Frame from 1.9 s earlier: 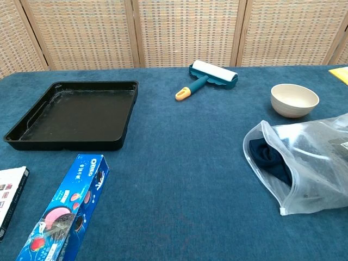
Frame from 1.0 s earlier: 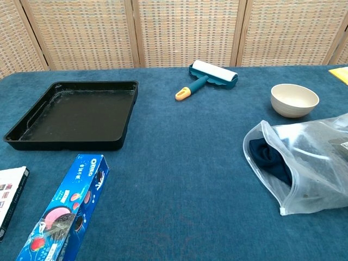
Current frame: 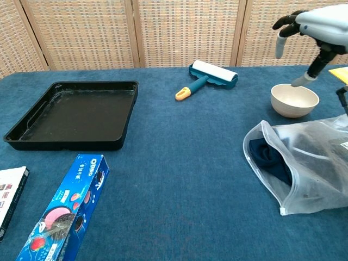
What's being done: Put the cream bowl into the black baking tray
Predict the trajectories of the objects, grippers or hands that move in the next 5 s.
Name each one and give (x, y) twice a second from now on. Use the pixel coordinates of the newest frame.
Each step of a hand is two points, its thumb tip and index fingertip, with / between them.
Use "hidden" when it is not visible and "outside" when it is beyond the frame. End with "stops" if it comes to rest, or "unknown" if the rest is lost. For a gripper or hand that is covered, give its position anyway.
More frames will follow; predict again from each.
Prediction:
cream bowl: (294, 101) (294, 101) (294, 101) (294, 101) (294, 101) (294, 100) (293, 97) (285, 90) (252, 81) (201, 95) (187, 107)
right hand: (293, 84)/(278, 57) (291, 96)/(284, 76) (298, 106)/(291, 87) (301, 114)/(297, 97) (296, 112)/(295, 102) (294, 113)/(296, 105) (293, 113)/(297, 106) (285, 108)/(289, 101) (254, 101)/(257, 93) (206, 115)/(207, 107) (196, 131)/(186, 114)

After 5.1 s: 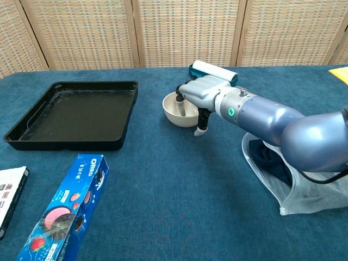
cream bowl: (185, 109) (185, 109) (185, 109) (185, 109) (185, 109) (185, 109) (185, 109) (185, 109) (185, 109) (163, 89) (105, 85)
left hand: outside outside outside outside (37, 99)/(64, 47) (108, 102)/(128, 74) (147, 123)/(162, 102) (161, 131)/(174, 113) (168, 122)/(174, 114) (146, 103)/(150, 96) (89, 99)/(93, 92)
right hand: (196, 134)/(183, 115) (207, 111)/(181, 64) (283, 101)/(260, 39) outside outside outside outside outside outside outside outside

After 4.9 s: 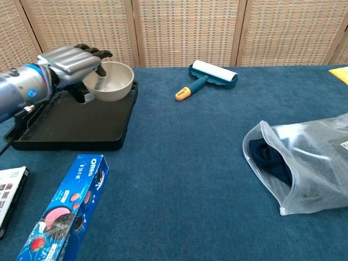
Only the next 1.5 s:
cream bowl: (108, 81) (91, 103) (87, 109) (86, 109)
left hand: (93, 96)/(97, 89) (75, 112)/(80, 105) (67, 114)/(83, 79) outside

